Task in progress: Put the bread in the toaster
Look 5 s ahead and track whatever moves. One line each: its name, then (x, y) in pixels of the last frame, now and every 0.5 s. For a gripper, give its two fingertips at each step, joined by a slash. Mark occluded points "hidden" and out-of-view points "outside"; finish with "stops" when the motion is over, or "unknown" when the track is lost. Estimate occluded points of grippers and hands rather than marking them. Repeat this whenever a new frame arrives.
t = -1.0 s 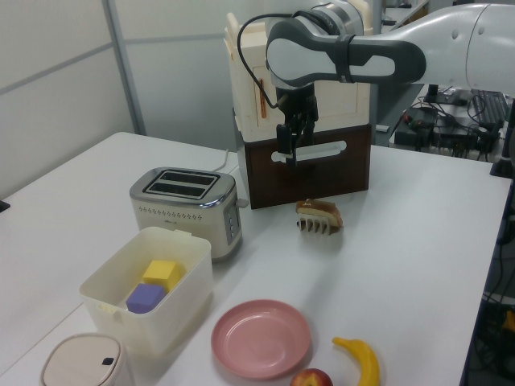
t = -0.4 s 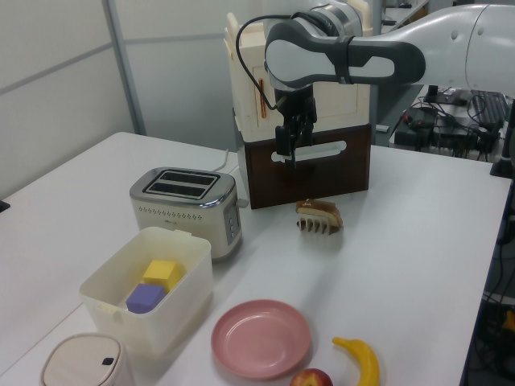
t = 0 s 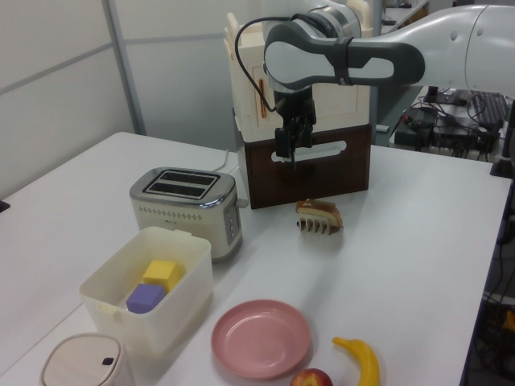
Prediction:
slice of bread: (319, 217) (319, 217) (319, 217) (319, 217) (319, 217) (319, 217) (319, 217) (317, 209) (312, 197) (303, 176) (261, 155)
gripper: (307, 147)/(291, 168) (306, 148)/(291, 169) (312, 149)/(296, 170) (323, 162)/(307, 183) (319, 173)/(304, 194) (327, 184)/(315, 207) (327, 194)/(320, 211) (325, 202)/(323, 205) (319, 185)/(317, 189) (315, 162)/(313, 166) (275, 149)/(272, 152)

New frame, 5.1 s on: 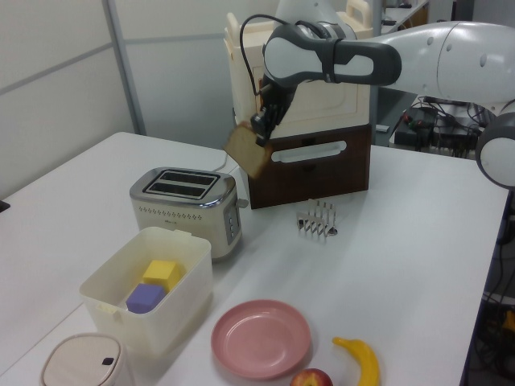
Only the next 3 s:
slice of bread: (249, 150) (211, 142) (195, 154) (197, 163) (193, 167) (187, 176) (187, 176)
gripper: (265, 143)/(262, 146) (227, 127)/(223, 128) (213, 158)/(209, 159) (217, 164)/(212, 166) (224, 158)/(211, 164) (228, 152)/(213, 159) (273, 145)/(258, 163)

